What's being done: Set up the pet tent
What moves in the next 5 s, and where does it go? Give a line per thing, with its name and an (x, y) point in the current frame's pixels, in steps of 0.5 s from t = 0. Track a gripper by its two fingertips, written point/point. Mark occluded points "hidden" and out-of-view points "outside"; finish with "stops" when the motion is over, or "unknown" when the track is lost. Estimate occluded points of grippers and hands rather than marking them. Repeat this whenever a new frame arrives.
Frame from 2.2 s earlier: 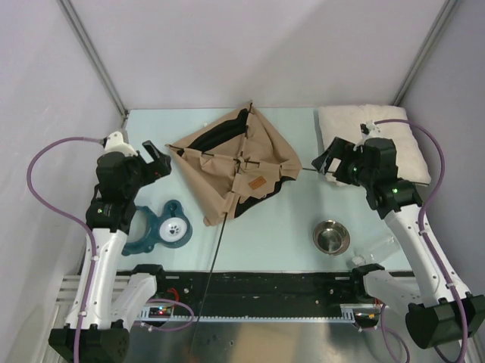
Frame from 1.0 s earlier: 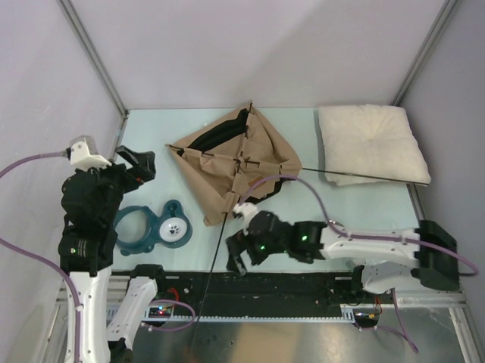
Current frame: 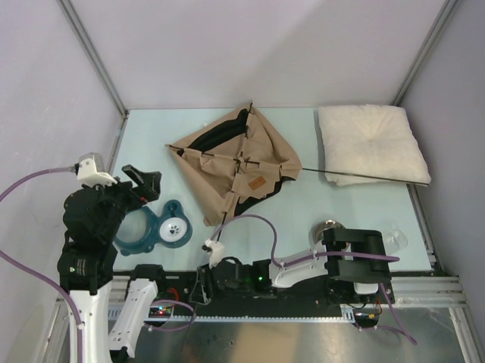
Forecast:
tan fabric pet tent with black poles: (236, 162) (235, 159) (236, 152) (240, 144) (243, 142) stops
robot's left gripper: (132, 181)/(158, 172) (133, 183)/(159, 174) (164, 212)/(184, 203) (200, 209)/(222, 209) (208, 189)/(229, 201) (216, 184)/(233, 199) (221, 180)/(233, 191) (224, 181)/(233, 190) (224, 179)/(232, 185) (228, 181)/(234, 186) (231, 181)/(231, 181)
robot's right gripper: (190, 298)/(197, 294) (201, 291)/(201, 291) (223, 275)/(223, 275) (243, 251)/(243, 251) (255, 250)/(255, 250) stops

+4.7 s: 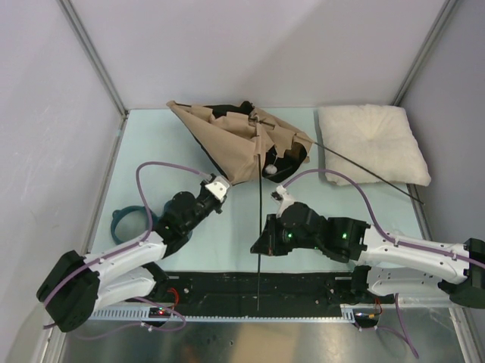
robot's left gripper: (231, 183)/(231, 183) (229, 182)/(229, 182) (228, 187)/(228, 188) (218, 180)/(233, 191) (224, 194)/(236, 206) (231, 189)/(240, 196) (236, 187)/(241, 192) (237, 188)/(240, 191) (238, 189)/(238, 189) (235, 191)/(235, 191) (237, 205)/(237, 205)
robot's right gripper: (253, 249)/(253, 249) (254, 237)/(254, 237) (245, 226)/(245, 226) (240, 236)/(240, 236) (238, 233)/(238, 233) (235, 232)/(235, 232) (234, 232)/(234, 232) (234, 232)/(234, 232) (234, 232)/(234, 232) (236, 226)/(236, 226) (233, 223)/(233, 223)

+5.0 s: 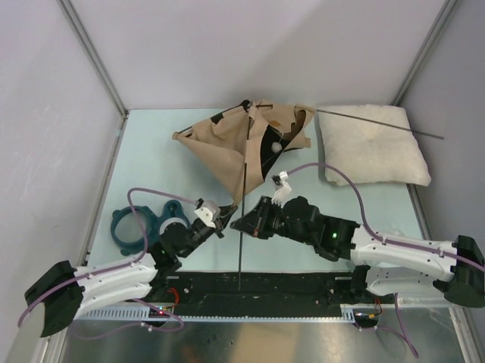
tan fabric pet tent with black poles: (244, 144) (243, 147) (243, 152) (244, 157) (244, 157) (243, 157) (243, 151) (243, 145) (243, 140) (240, 134) (240, 133)
robot's left gripper: (237, 206)/(237, 206) (233, 209)/(233, 209) (234, 208)/(234, 208) (236, 207)/(236, 207) (236, 206)/(236, 206) (237, 205)/(237, 205) (239, 206)/(239, 206) (240, 209)/(240, 209) (241, 211)/(241, 211) (240, 215)/(240, 215) (242, 221)/(242, 221)
robot's right gripper: (233, 223)/(233, 223) (236, 235)/(236, 235) (247, 257)/(250, 257) (248, 275)/(266, 270) (261, 308)/(275, 300) (262, 313)/(263, 312) (257, 281)/(257, 281) (249, 254)/(249, 254) (248, 229)/(248, 229) (250, 206)/(250, 206) (246, 194)/(246, 194)

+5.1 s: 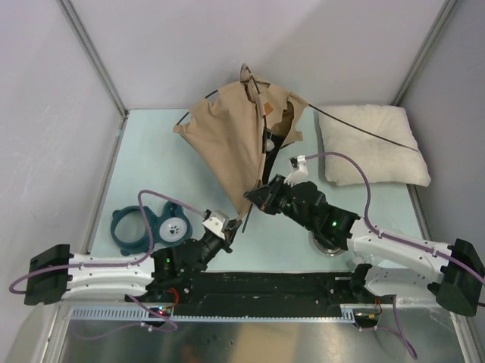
tan fabric pet tent with black poles: (240, 132) (247, 115) (257, 98) (258, 99) (258, 100) (258, 101) (258, 101) (258, 101) (258, 101) (257, 101) (250, 105)
robot's left gripper: (242, 222)/(242, 222) (245, 230)/(245, 230) (242, 240)/(243, 240) (221, 208)/(245, 221) (246, 164)/(272, 181) (269, 148)/(292, 167) (275, 146)/(291, 158) (276, 145)/(285, 150) (276, 143)/(282, 147) (277, 145)/(277, 145) (260, 161)/(260, 161)
robot's right gripper: (247, 192)/(247, 192) (247, 180)/(247, 180) (255, 151)/(255, 151) (263, 153)/(263, 153) (265, 150)/(265, 150) (266, 145)/(266, 145) (266, 145)/(266, 145) (266, 145)/(266, 145) (266, 145)/(266, 145) (266, 145)/(266, 145) (270, 160)/(270, 160)

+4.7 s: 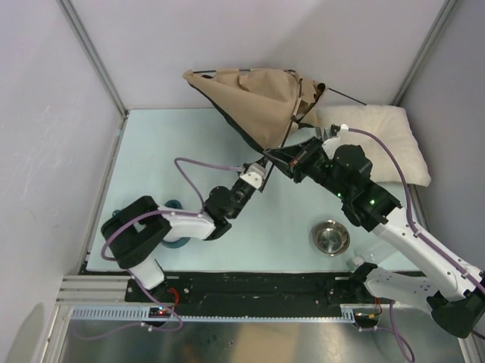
tan fabric pet tent with black poles: (255, 102) (245, 107) (237, 113) (233, 118) (229, 120) (228, 120) (228, 122) (234, 138) (240, 155) (243, 160) (243, 159)
robot's left gripper: (269, 155)/(269, 155) (252, 166)/(252, 166) (247, 178)/(247, 178) (245, 191)/(245, 191) (245, 198)/(245, 198) (243, 200)/(243, 200) (245, 202)/(245, 202) (247, 202)/(247, 202) (253, 211)/(253, 211) stops
robot's right gripper: (266, 151)/(266, 151) (271, 164)/(271, 164) (255, 164)/(255, 164) (248, 167)/(248, 167) (243, 166)/(243, 166) (240, 163)/(240, 163) (246, 170)/(246, 170) (252, 182)/(254, 183) (260, 197)/(271, 203) (260, 226)/(268, 234) (262, 262)/(264, 264)

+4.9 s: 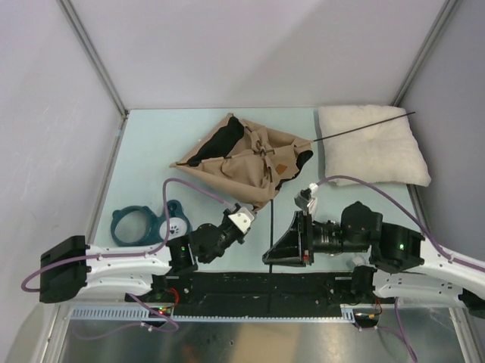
tan fabric pet tent with black poles: (243, 160) (241, 155) (240, 146) (236, 137) (236, 134) (235, 132) stops
robot's left gripper: (256, 211)/(256, 211) (255, 209)/(255, 209) (251, 207)/(251, 207) (249, 205)/(249, 205) (251, 209)/(251, 209) (251, 211)/(251, 211) (250, 213)/(250, 213) (249, 213)/(249, 213) stops
robot's right gripper: (262, 257)/(264, 260) (263, 261)/(263, 261) (258, 228)/(258, 228) (262, 199)/(262, 199) (251, 190)/(251, 190) (255, 178)/(255, 178) (257, 171)/(257, 171) (254, 169)/(254, 169) (254, 170)/(254, 170) (251, 172)/(251, 172) (251, 174)/(251, 174)

